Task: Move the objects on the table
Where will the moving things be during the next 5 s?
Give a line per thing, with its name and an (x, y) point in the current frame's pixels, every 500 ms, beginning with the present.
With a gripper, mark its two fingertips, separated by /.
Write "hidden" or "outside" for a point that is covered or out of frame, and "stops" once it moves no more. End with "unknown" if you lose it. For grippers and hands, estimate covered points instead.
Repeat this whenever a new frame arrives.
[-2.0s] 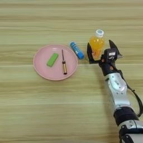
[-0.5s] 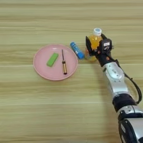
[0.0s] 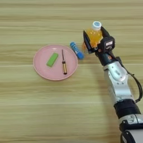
orange juice bottle: (92, 39) (78, 41) (67, 60) (64, 78) (63, 86) stops
black two-finger gripper: (84, 30)/(100, 25) (69, 36)/(86, 27) (57, 59)/(71, 44) (56, 79)/(64, 62) (55, 89)/(59, 70) (55, 90)/(58, 70) (55, 95)/(58, 71) (54, 97)/(58, 69) (56, 91)/(59, 63) (60, 84)/(64, 57) (58, 91)/(62, 64)

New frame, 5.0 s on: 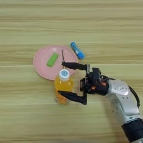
orange juice bottle: (63, 87) (64, 83) (66, 79) (67, 74) (77, 48) (91, 37) (100, 40) (106, 42) stops
black two-finger gripper: (58, 91)/(62, 64) (59, 86)/(64, 62) (60, 81)/(67, 60) (61, 76)/(70, 58) (72, 45)/(86, 35) (84, 32)/(100, 26) (93, 34)/(107, 29) (99, 35)/(113, 32) (99, 35)/(115, 31) (98, 33)/(119, 29) (96, 31)/(118, 25)

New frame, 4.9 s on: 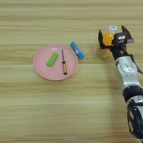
pink plate: (55, 62) (55, 62) (55, 62) (55, 62) (55, 62) (55, 62) (55, 62) (55, 62) (57, 63) (60, 69) (62, 77)
green eraser block: (53, 60) (53, 60) (53, 60) (53, 60) (53, 60) (53, 60) (53, 60) (53, 60) (54, 60) (56, 66) (58, 74)
screwdriver with yellow and black handle: (64, 63) (64, 63) (64, 63) (64, 63) (64, 63) (64, 63) (64, 63) (64, 63) (65, 65) (69, 71) (73, 78)
black two-finger gripper: (100, 29)/(122, 25) (84, 36)/(104, 25) (68, 45)/(86, 28) (58, 63)/(70, 43) (53, 70)/(62, 50) (46, 74)/(56, 56) (46, 67)/(58, 52) (46, 70)/(56, 56) (47, 75)/(56, 61) (53, 83)/(59, 66) (59, 94)/(61, 73)

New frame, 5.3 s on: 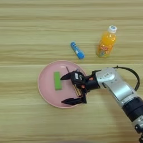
pink plate: (63, 84) (66, 90) (66, 91) (66, 91) (66, 91) (66, 91) (67, 89) (69, 86) (73, 90) (81, 92) (90, 87)
green eraser block: (58, 81) (59, 86) (60, 88) (60, 88) (60, 88) (60, 88) (61, 85) (62, 81) (66, 86) (73, 89) (83, 84)
screwdriver with yellow and black handle: (74, 83) (76, 87) (77, 88) (77, 88) (77, 88) (77, 88) (78, 88) (79, 87) (83, 88) (90, 88) (100, 85)
black two-finger gripper: (61, 102)/(60, 79) (66, 109)/(62, 84) (66, 107)/(62, 83) (65, 94)/(64, 70) (72, 86)/(72, 63) (76, 79)/(77, 57) (81, 81)/(80, 59) (87, 85)/(84, 63) (91, 84)/(88, 61) (97, 80)/(94, 58) (106, 80)/(103, 58)

